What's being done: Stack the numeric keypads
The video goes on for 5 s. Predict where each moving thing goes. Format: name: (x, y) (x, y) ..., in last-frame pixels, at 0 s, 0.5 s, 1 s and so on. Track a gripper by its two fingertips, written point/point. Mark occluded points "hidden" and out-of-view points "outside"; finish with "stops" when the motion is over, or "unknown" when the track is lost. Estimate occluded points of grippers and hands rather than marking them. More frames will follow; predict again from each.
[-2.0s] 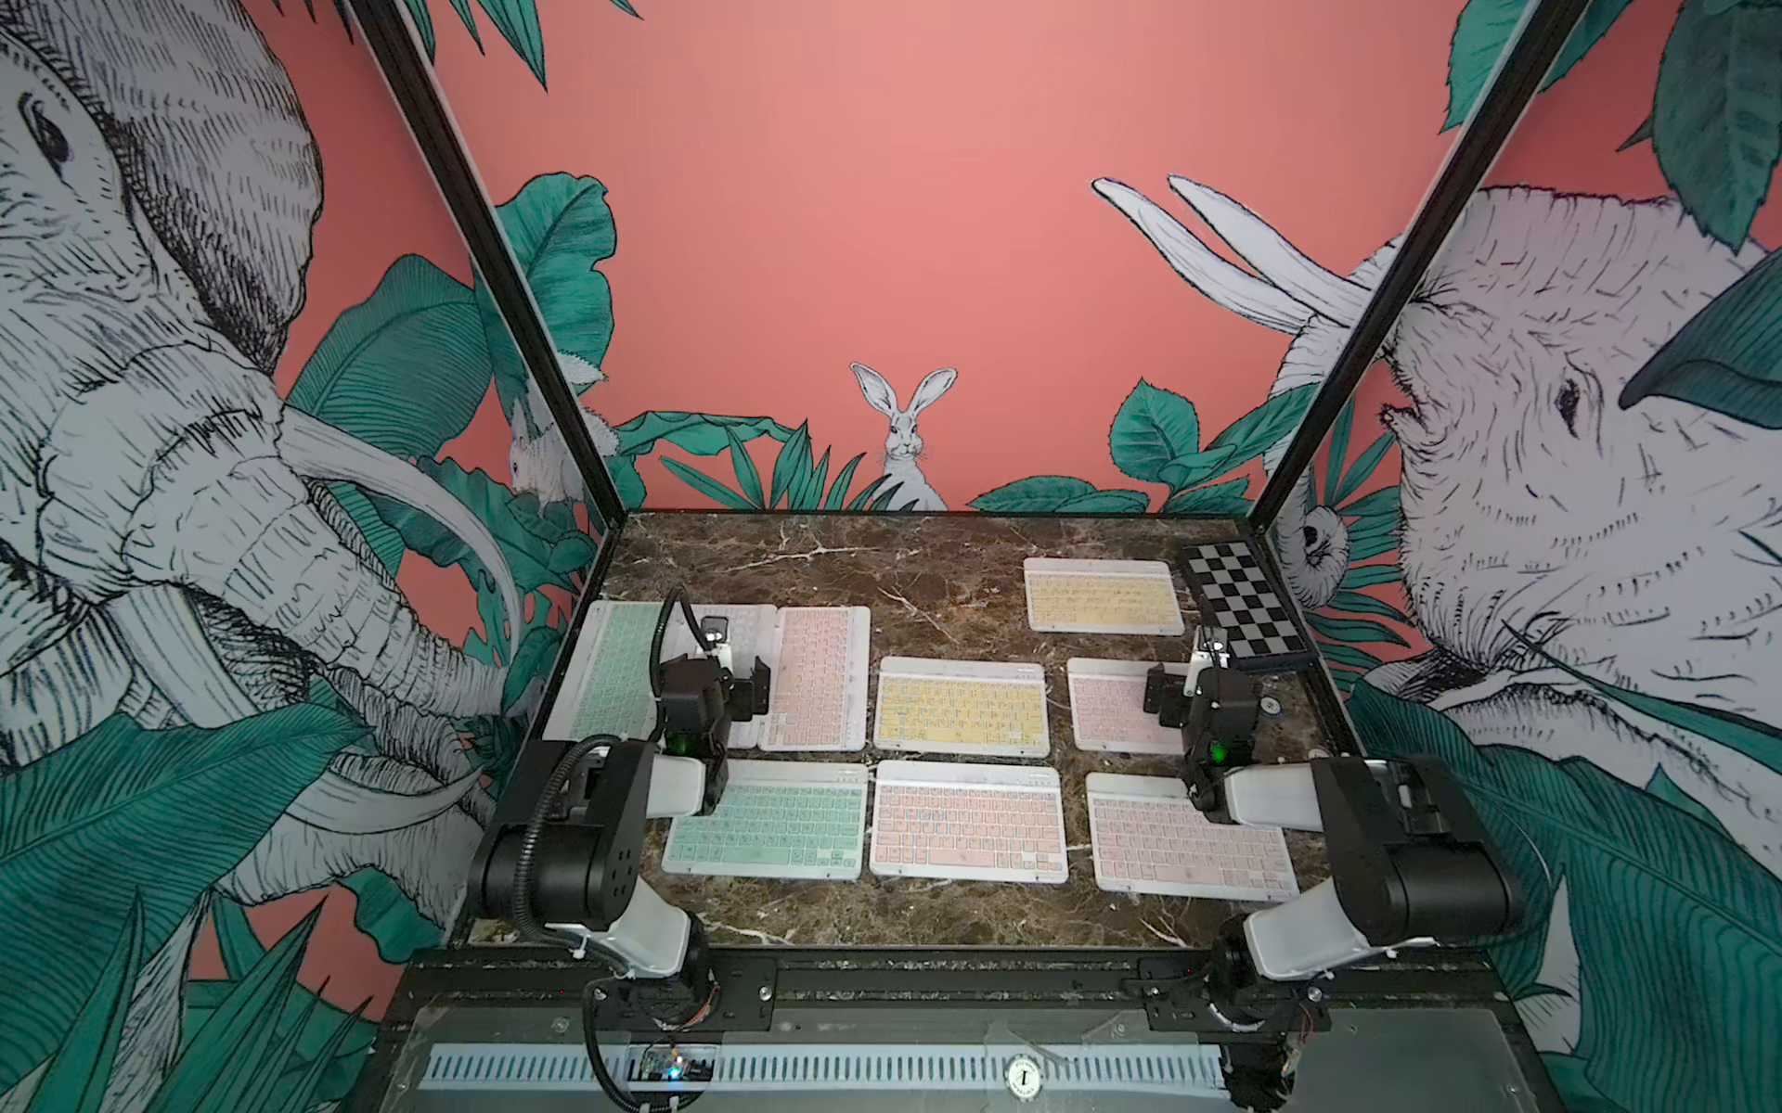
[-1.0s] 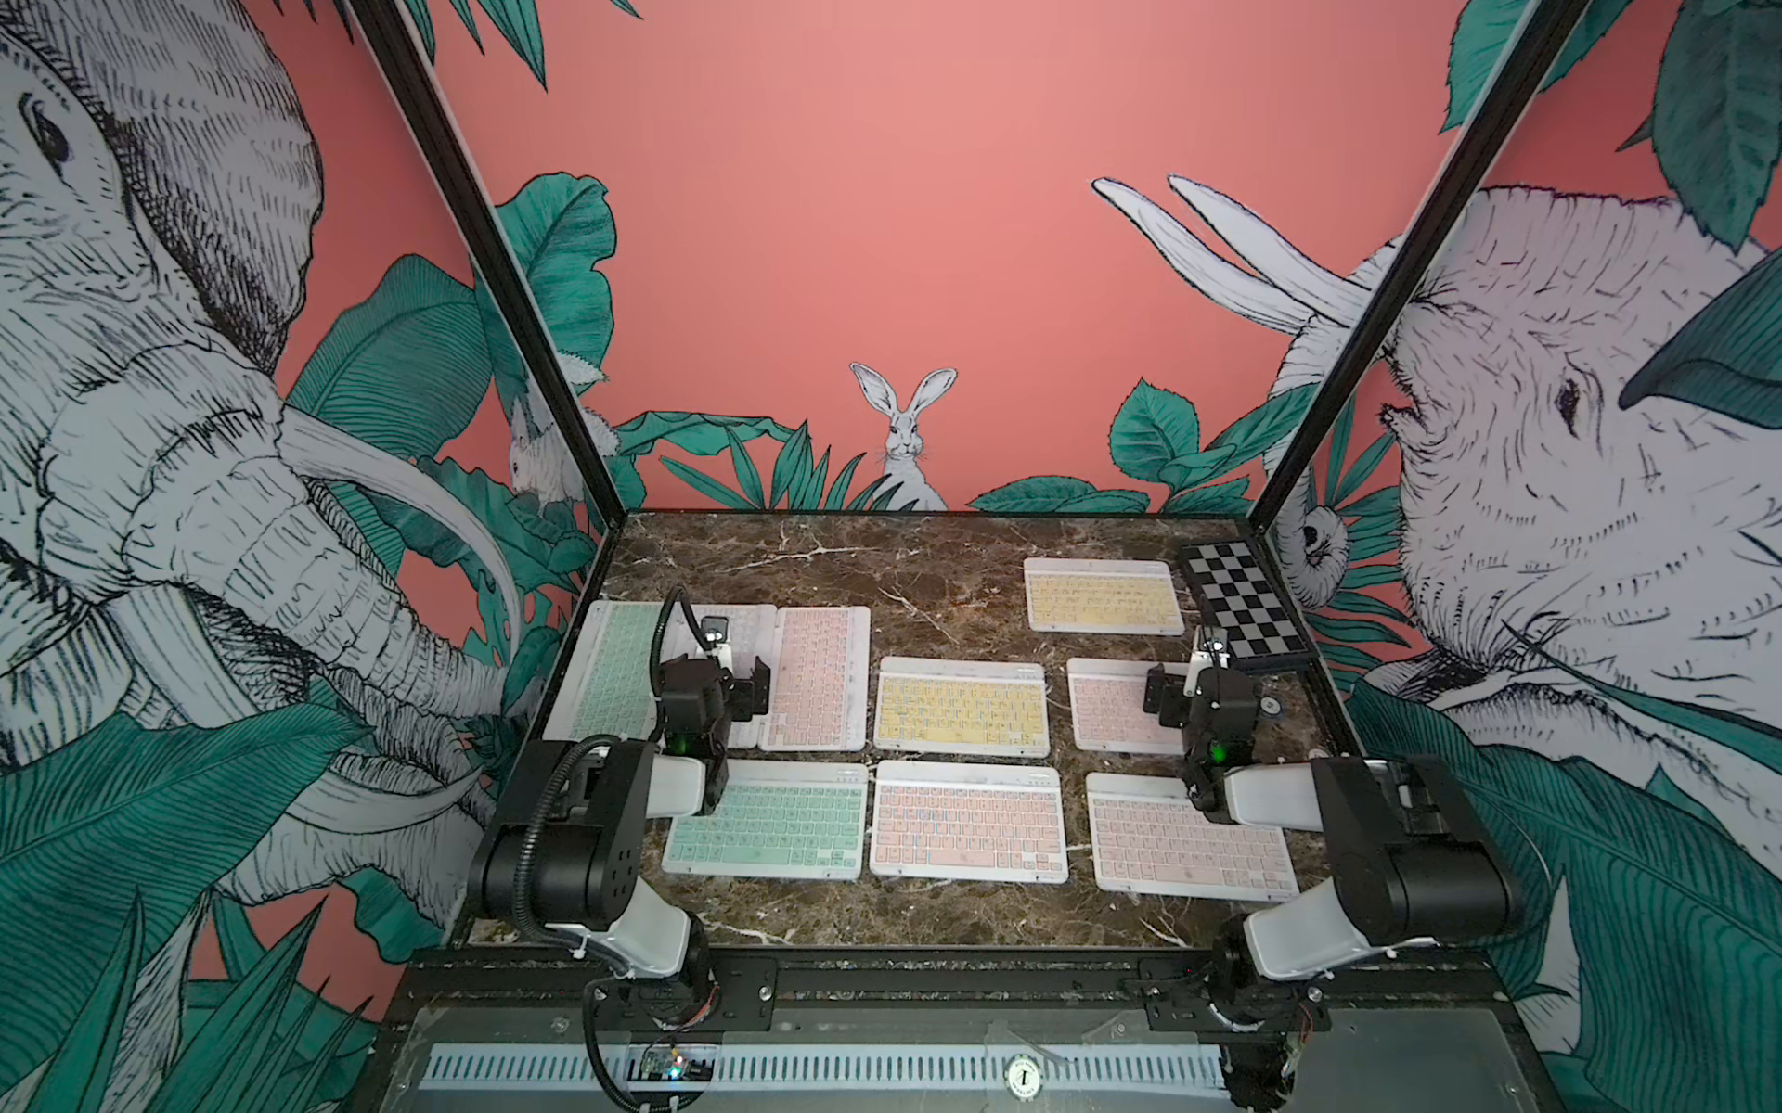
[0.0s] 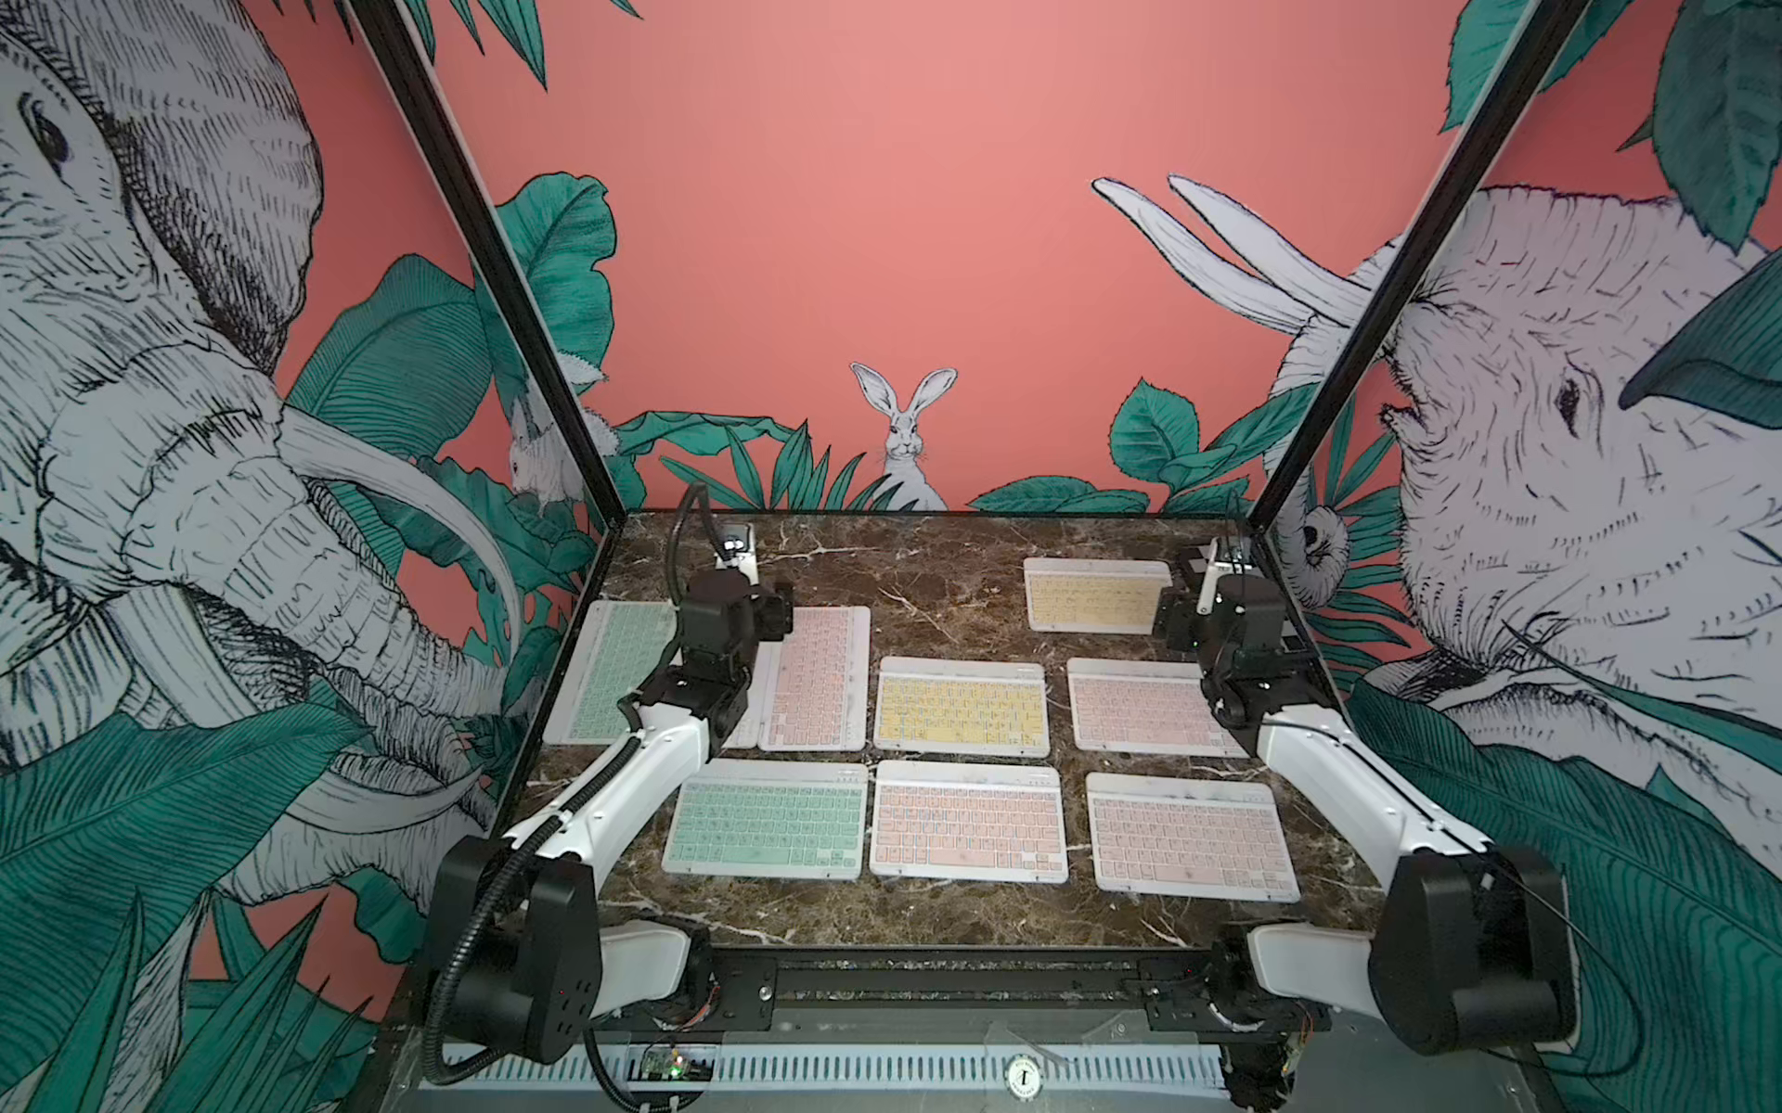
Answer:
yellow keyboard: (1103, 595) (1103, 595) (1103, 595) (1093, 597) (1084, 599) (1075, 601) (1073, 603) (1070, 604) (1055, 607) (1026, 612) (995, 618)
robot's left gripper: (714, 573)/(770, 573) (785, 594)/(831, 593) (799, 596)/(843, 595) (802, 598)/(846, 597) (803, 597)/(846, 596) (806, 599)/(850, 598) (813, 602)/(856, 601) (813, 601)/(856, 600) (813, 602)/(856, 601) (820, 606)/(863, 606) (820, 613)/(863, 613)
robot's right gripper: (1168, 591)/(1232, 599) (1096, 583)/(1144, 587) (1070, 592)/(1112, 598) (1053, 597)/(1094, 602) (1036, 602)/(1077, 605) (1015, 607)/(1056, 608) (1012, 576)/(1055, 577) (1005, 591)/(1046, 591) (990, 595)/(1030, 594) (961, 603)/(1000, 600) (922, 619)/(962, 614)

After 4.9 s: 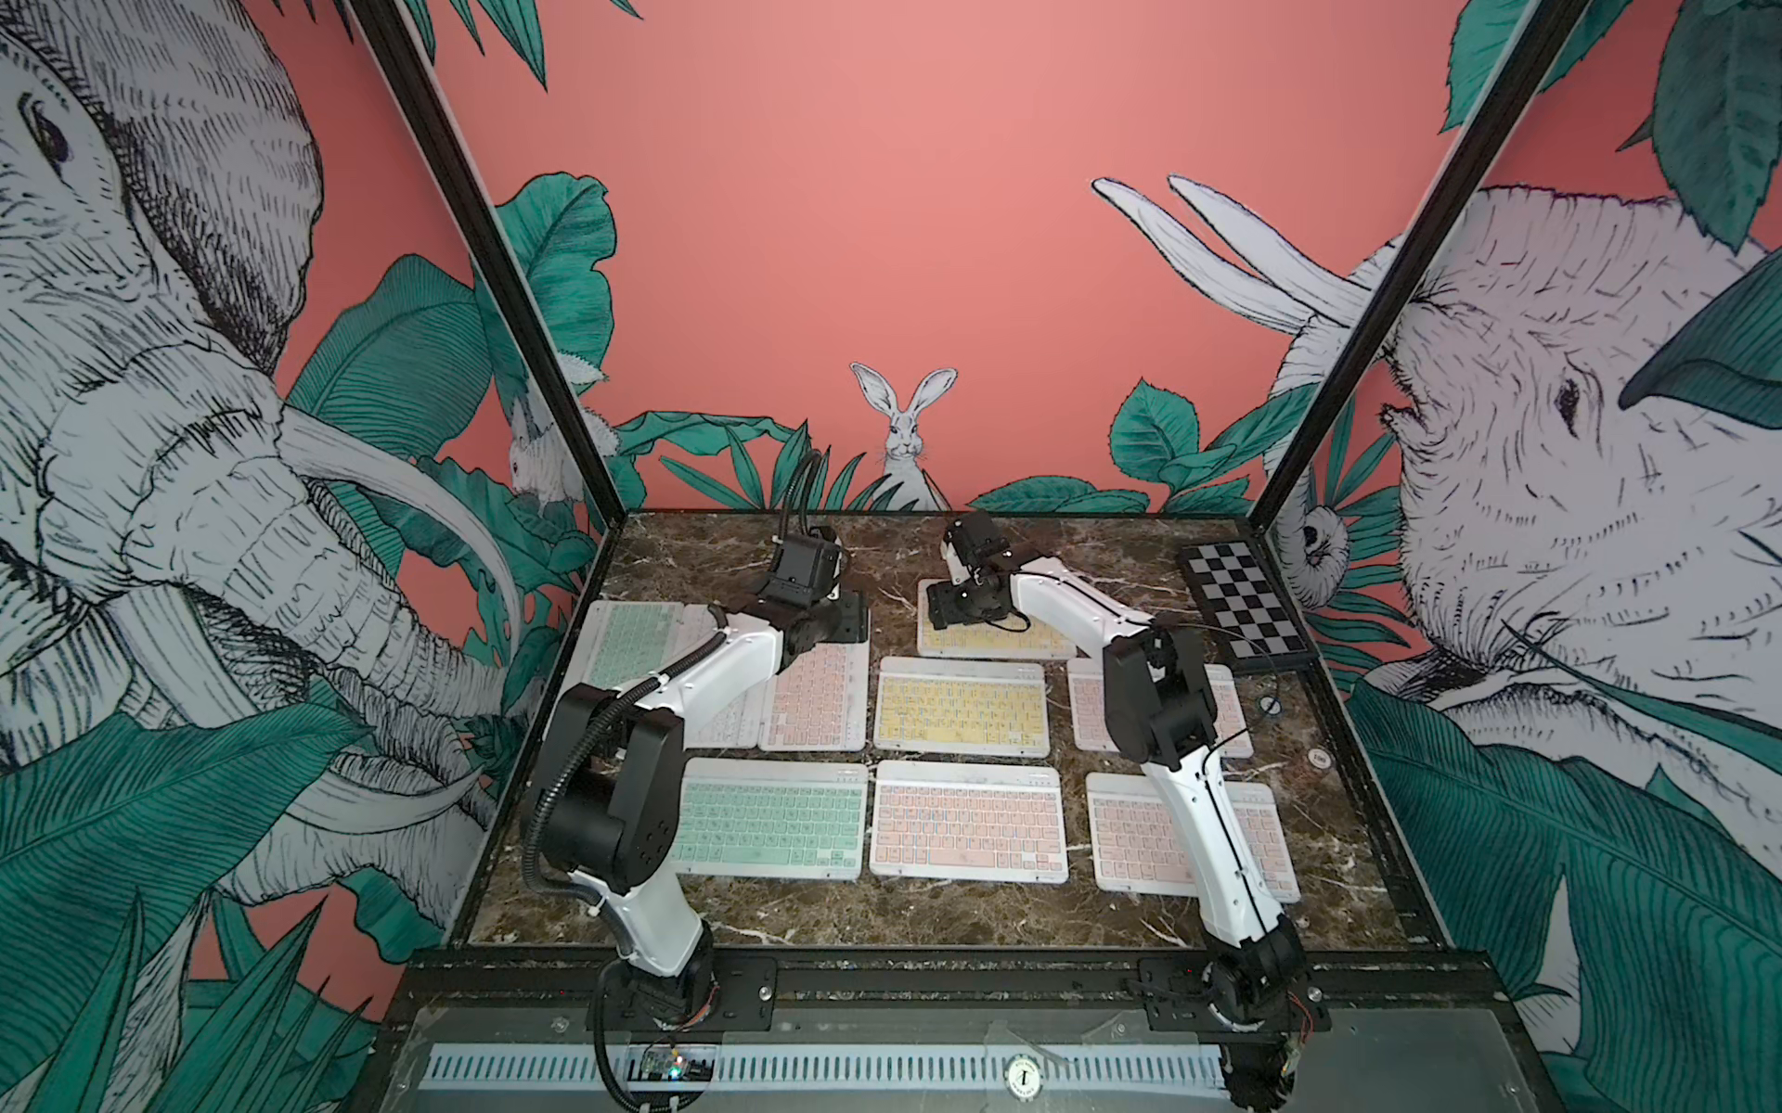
yellow keyboard: (997, 618) (987, 622) (981, 623) (980, 623) (973, 621) (966, 619) stops
robot's left gripper: (821, 611)/(864, 611) (824, 616)/(868, 617) (869, 629)/(910, 633) (882, 630)/(921, 634) (886, 627)/(924, 631) (889, 627)/(927, 630) (887, 620)/(925, 623) (886, 616)/(924, 619) (881, 614)/(919, 618) (862, 594)/(904, 599) (855, 725)/(898, 733)
robot's right gripper: (929, 615)/(969, 610) (912, 620)/(952, 615) (1032, 604)/(1075, 612) (1036, 636)/(1078, 643) (1012, 637)/(1053, 642) (1001, 630)/(1042, 637) (997, 627)/(1037, 635) (996, 626)/(1036, 634) (998, 628)/(1040, 633) (1019, 633)/(1062, 638) (1016, 738)/(1064, 738)

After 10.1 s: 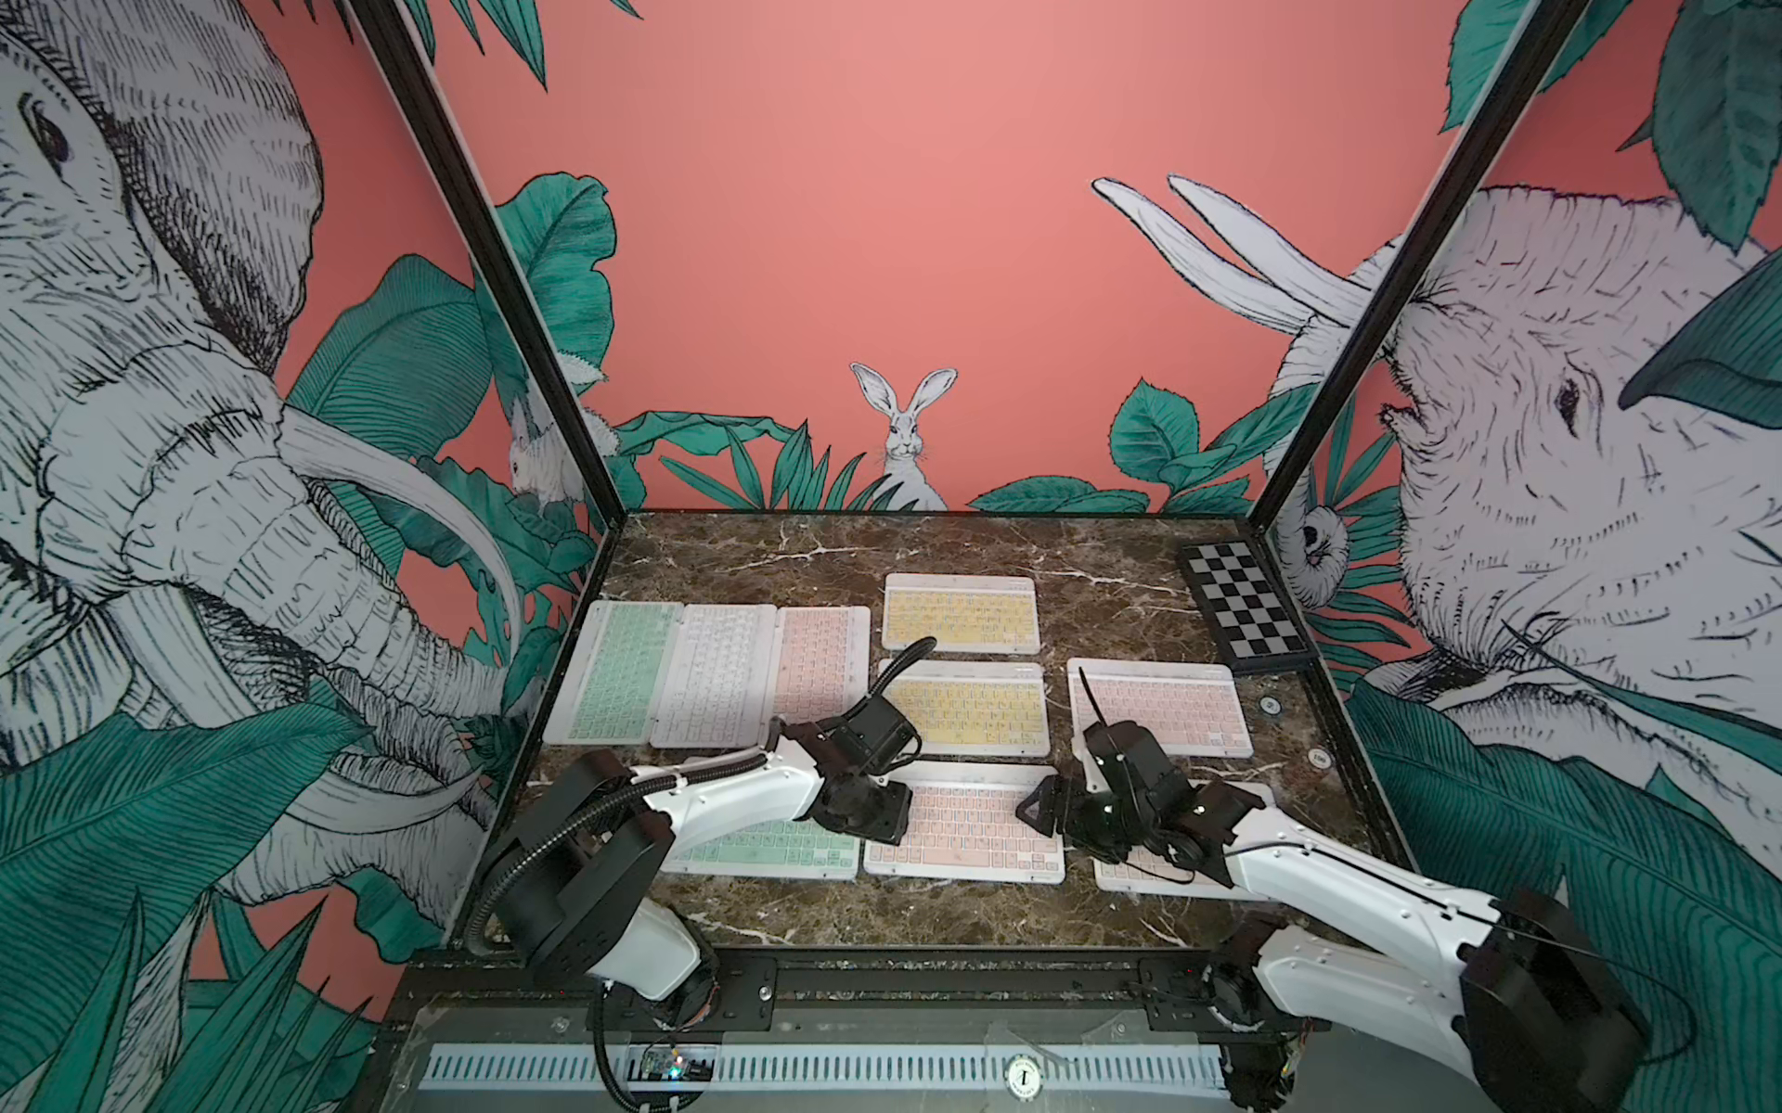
pink keyboard: (963, 821) (963, 821) (963, 821) (966, 824) (976, 823) (982, 819) (978, 798) (970, 727) (967, 643) (966, 584) (961, 578)
robot's left gripper: (870, 823)/(906, 831) (870, 823)/(906, 831) (871, 824)/(905, 834) (871, 825)/(906, 836) (884, 837)/(917, 849) (886, 843)/(919, 855) (884, 813)/(918, 824) (865, 710)/(904, 715) (829, 661)/(870, 660) (841, 642)/(880, 640) (837, 636)/(875, 634)
robot's right gripper: (1017, 812)/(1058, 832) (1018, 812)/(1059, 831) (1020, 813)/(1059, 831) (1020, 821)/(1059, 837) (1012, 815)/(1047, 830) (1019, 822)/(1040, 829) (1026, 815)/(1028, 816) (1015, 741)/(1017, 742) (1009, 652)/(1010, 654) (1004, 590)/(1005, 591) (997, 579)/(998, 580)

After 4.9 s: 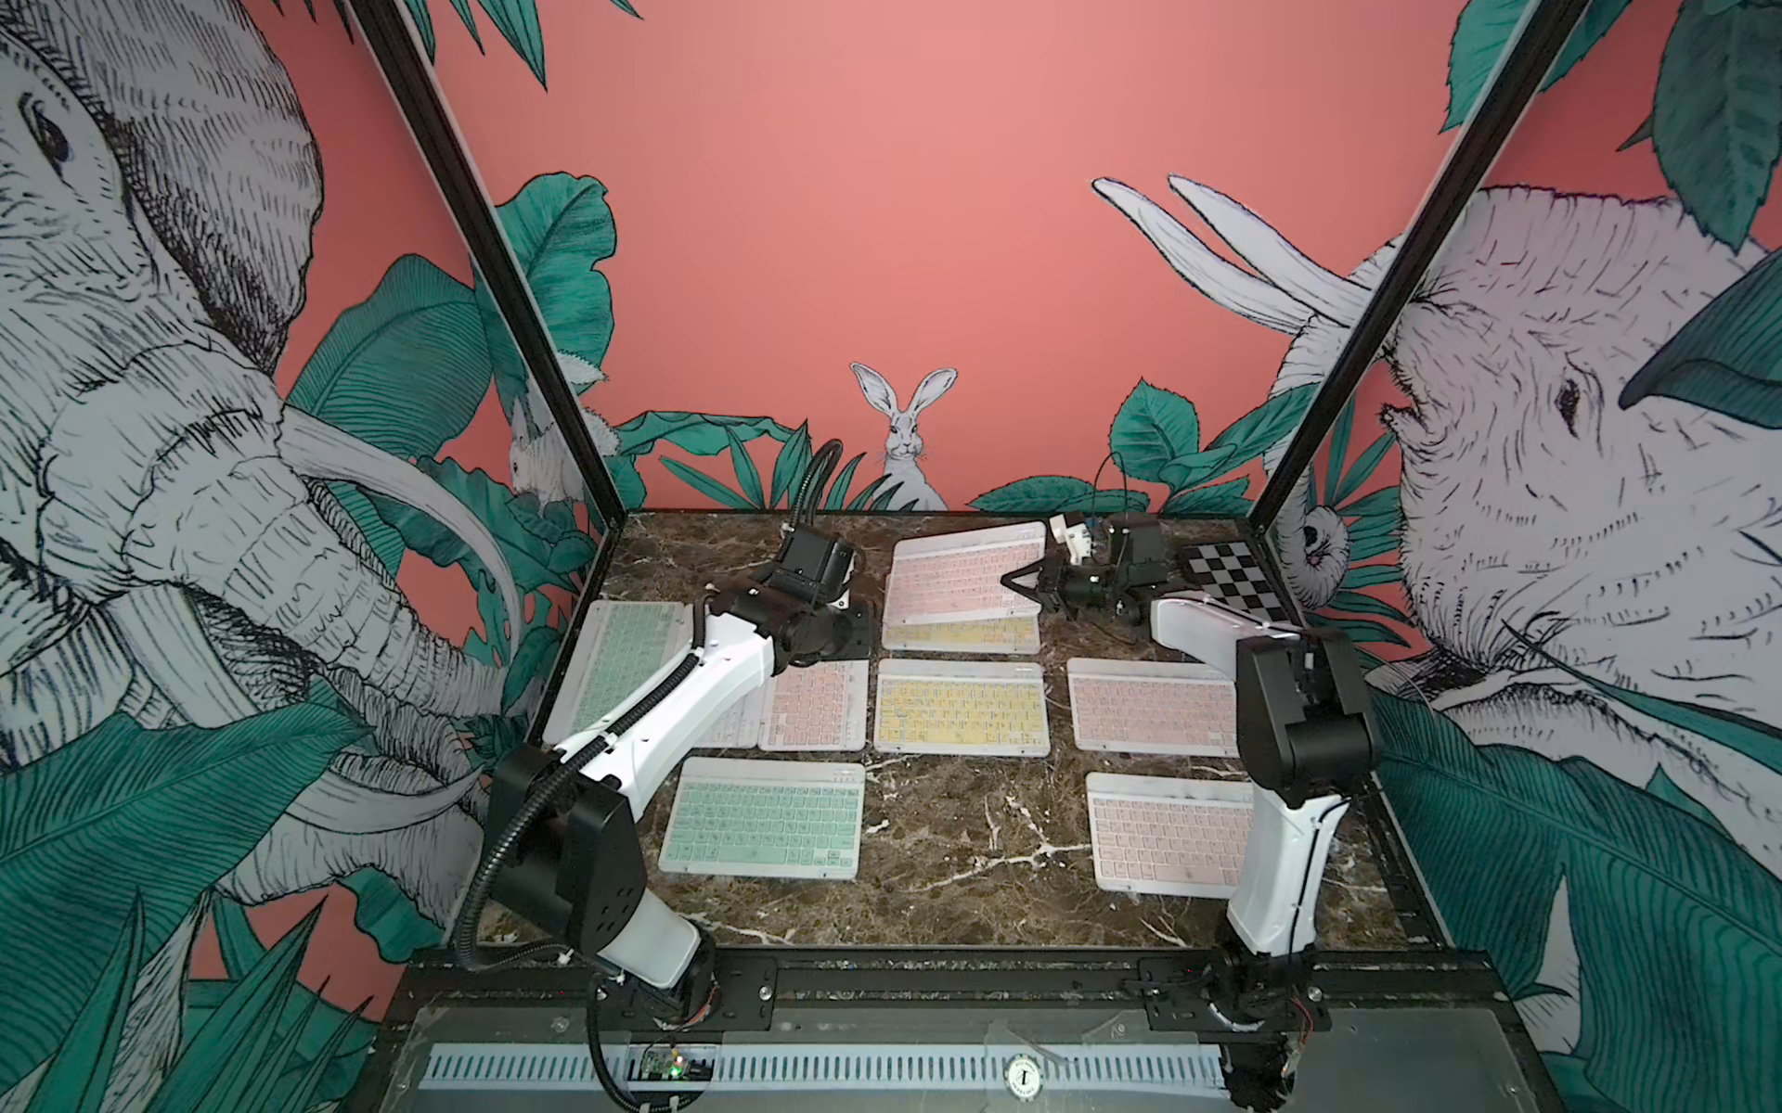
robot's right gripper: (1001, 580)/(1002, 581) (989, 584)/(990, 585) (1003, 583)/(1004, 585) (1005, 599)/(1005, 600) (1005, 596)/(1005, 597) (1004, 598)/(1005, 600) (1004, 599)/(1006, 606) (1009, 596)/(1013, 608) (1014, 597)/(1020, 613) (1021, 602)/(1029, 619) (1025, 604)/(1037, 620)

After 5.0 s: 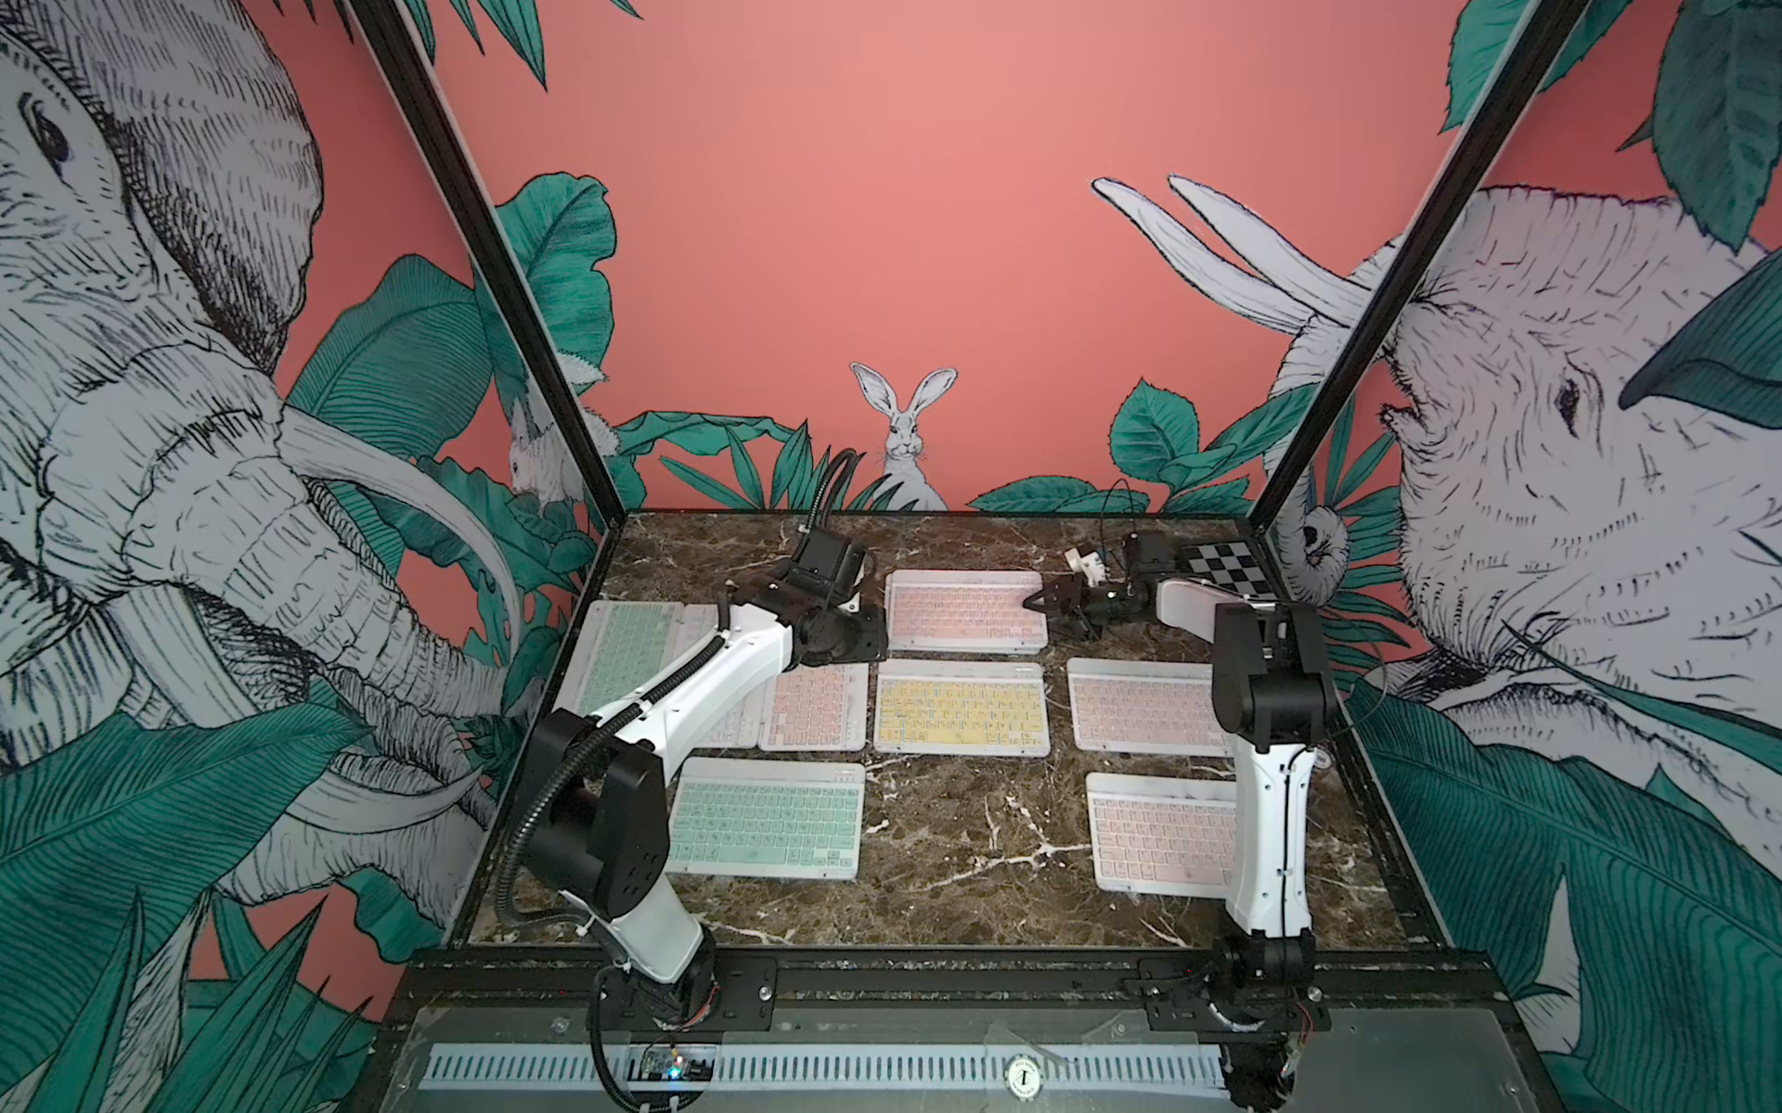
robot's left gripper: (847, 643)/(884, 641) (847, 647)/(883, 644) (846, 651)/(883, 649) (847, 651)/(883, 649) (846, 653)/(882, 651) (847, 655)/(883, 653) (846, 661)/(882, 659) (847, 661)/(883, 658) (848, 660)/(883, 658) (847, 667)/(883, 665) (870, 699)/(905, 702)
robot's right gripper: (1025, 604)/(1037, 620) (1028, 606)/(1042, 622) (1025, 606)/(1040, 622) (1024, 607)/(1040, 622) (1033, 608)/(1057, 622) (1015, 601)/(1041, 613) (1012, 600)/(1040, 611) (1016, 605)/(1046, 614) (1006, 612)/(1037, 621) (1015, 619)/(1047, 627) (1038, 665)/(1073, 673)

